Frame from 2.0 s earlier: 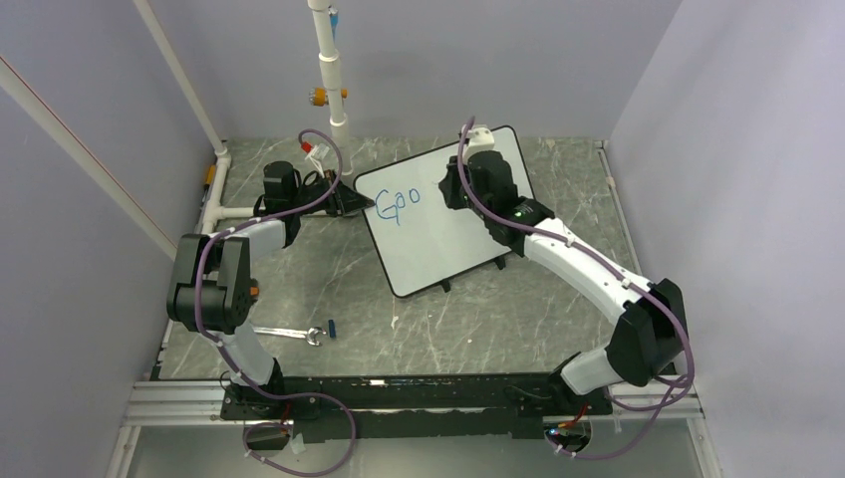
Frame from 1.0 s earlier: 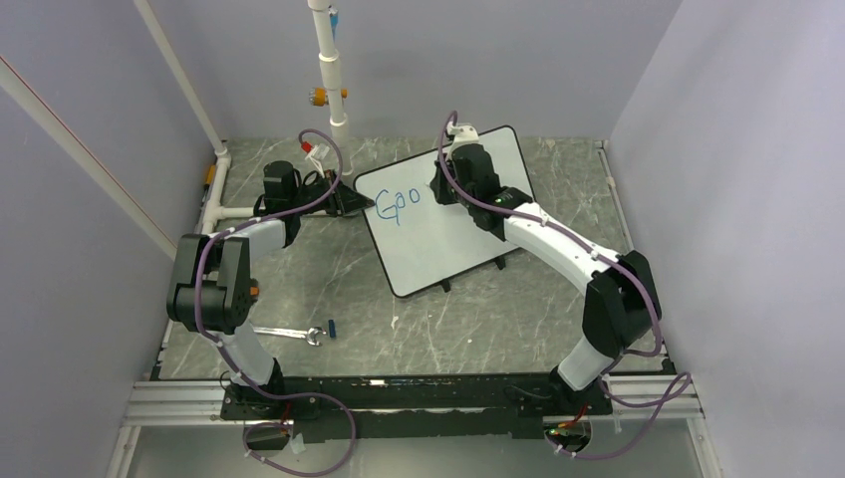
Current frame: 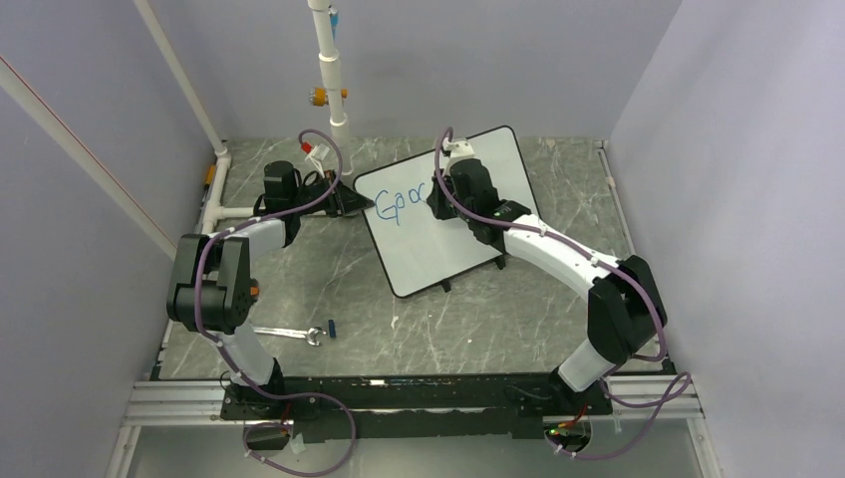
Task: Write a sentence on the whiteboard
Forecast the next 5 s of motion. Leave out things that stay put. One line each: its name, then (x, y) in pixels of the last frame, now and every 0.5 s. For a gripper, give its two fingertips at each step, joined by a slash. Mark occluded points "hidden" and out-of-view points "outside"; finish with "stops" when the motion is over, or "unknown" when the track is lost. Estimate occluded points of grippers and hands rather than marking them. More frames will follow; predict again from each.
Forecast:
white marker with blue ink: (432, 199) (434, 192) (429, 175) (430, 181) (434, 190) (436, 198) (437, 204) (453, 197) (473, 208) stops
robot's right gripper: (430, 200)/(433, 199) (432, 188)/(436, 188) (427, 172)/(431, 172) (429, 179)/(432, 178) (433, 188)/(436, 188) (434, 197)/(437, 197) (436, 203)/(439, 203) (453, 196)/(456, 196) (475, 204)/(479, 204) stops

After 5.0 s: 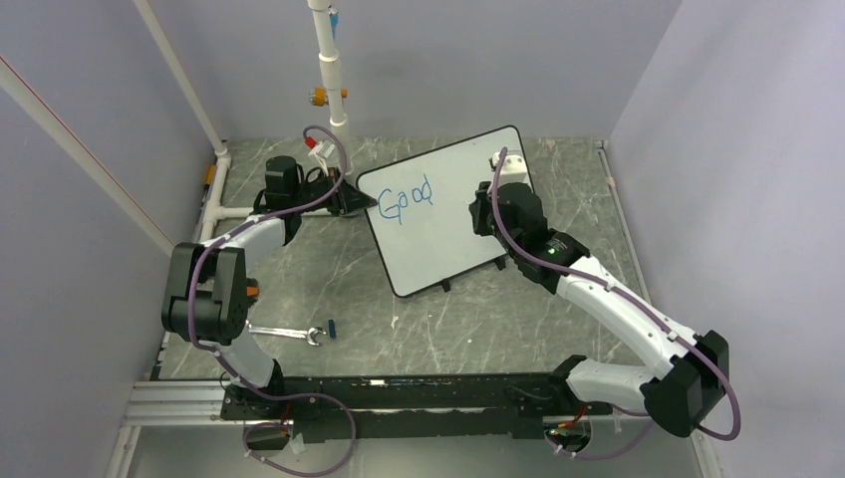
white marker with blue ink: (474, 207) (462, 199) (461, 184) (463, 182) (465, 184) (465, 178) (467, 174) (482, 179) (484, 183) (474, 185) (470, 180)
robot's right gripper: (473, 206)/(477, 205) (462, 197)/(465, 196) (460, 181)/(463, 181) (461, 177)/(465, 177) (464, 185)/(468, 185) (466, 180)/(469, 180) (467, 174)/(471, 174) (486, 172)/(489, 172) (485, 184)/(489, 184) (472, 187)/(476, 187) (471, 176)/(474, 176)

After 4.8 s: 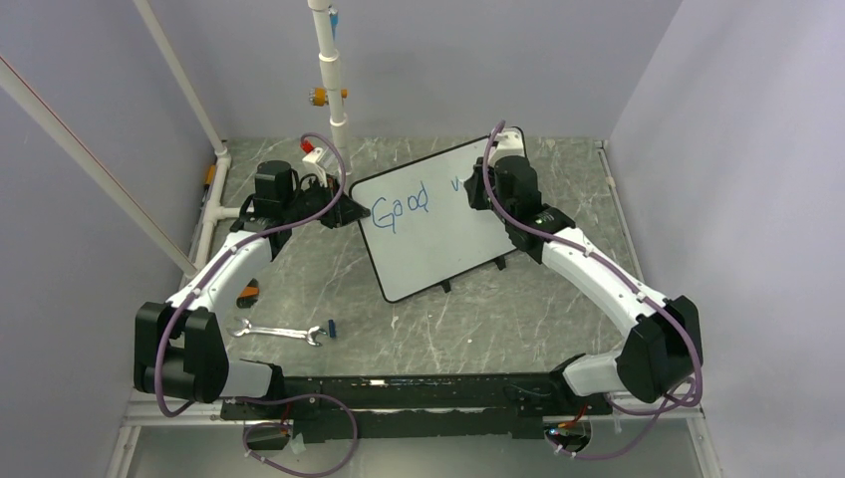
white marker with blue ink: (469, 184) (473, 174) (477, 185) (479, 186) (475, 171) (474, 171) (482, 167) (478, 167) (483, 194) (481, 188) (482, 178)
robot's right gripper: (468, 183)/(471, 183) (473, 173)/(477, 173) (475, 191)/(478, 191) (483, 186)/(487, 186) (474, 169)/(477, 169) (472, 171)/(475, 171) (484, 166)/(488, 166) (479, 165)/(482, 165) (482, 195)/(485, 195) (482, 190)/(485, 191) (481, 175)/(484, 175)

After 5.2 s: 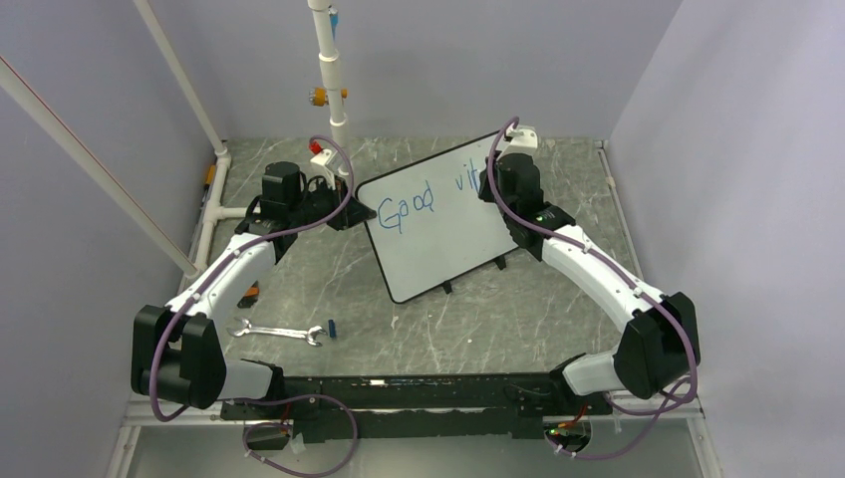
white marker with blue ink: (483, 174) (487, 187) (487, 191) (485, 192) (492, 186) (496, 181) (499, 181) (501, 170) (498, 173) (497, 183) (504, 184)
robot's right gripper: (484, 174)/(488, 174) (487, 187)/(490, 187) (485, 192)/(488, 192) (483, 192)/(486, 192) (493, 181)/(496, 182) (496, 180)/(500, 180) (500, 181)/(503, 182) (500, 170)/(503, 170) (495, 173)/(498, 173) (494, 184)/(497, 185) (502, 183)/(505, 184)

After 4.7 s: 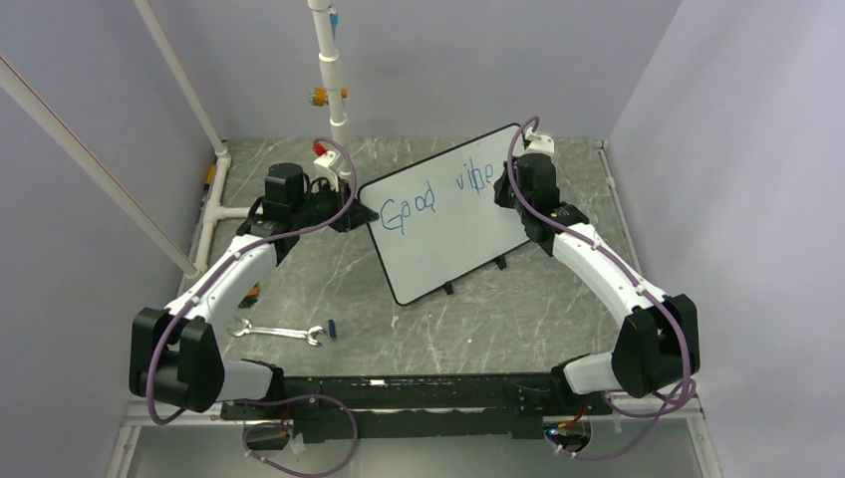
white marker with blue ink: (499, 185) (508, 183) (511, 177) (514, 171) (514, 166) (511, 167) (510, 172) (511, 174) (514, 174) (515, 179) (514, 181)
robot's right gripper: (498, 185)/(501, 185) (507, 183)/(510, 183) (518, 172)/(521, 173) (519, 165)/(522, 165) (513, 166)/(517, 167) (509, 165)/(512, 165) (507, 174)/(510, 175) (511, 173)/(515, 174) (515, 173)/(518, 174) (514, 180)/(518, 181) (509, 181)/(512, 182)

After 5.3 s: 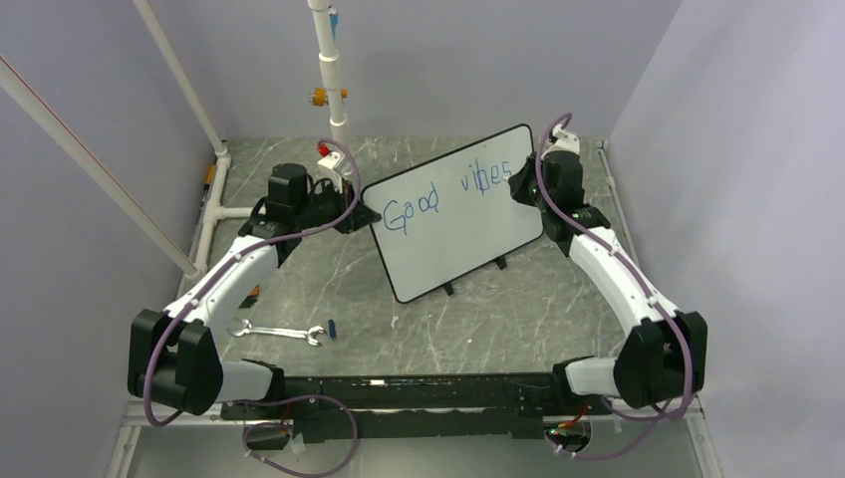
whiteboard with black rim: (458, 213) (458, 213) (454, 214) (447, 215) (443, 215) (438, 216) (430, 216) (440, 222) stops
white marker with blue ink: (514, 181) (519, 191) (518, 201) (512, 218) (509, 237) (507, 236) hidden (506, 238) stops
robot's left gripper: (376, 215)/(377, 216) (375, 215)/(377, 215) (370, 219)/(371, 219) (363, 221)/(364, 221) (360, 220)/(361, 220) (356, 223)/(359, 223) (336, 241)/(339, 242) (331, 242)/(339, 244) (320, 229)/(337, 234) (351, 179)/(373, 193) (393, 167)/(415, 181)
robot's right gripper: (512, 180)/(514, 181) (520, 190)/(523, 191) (519, 201)/(522, 202) (514, 222)/(517, 223) (508, 234)/(511, 234) stops

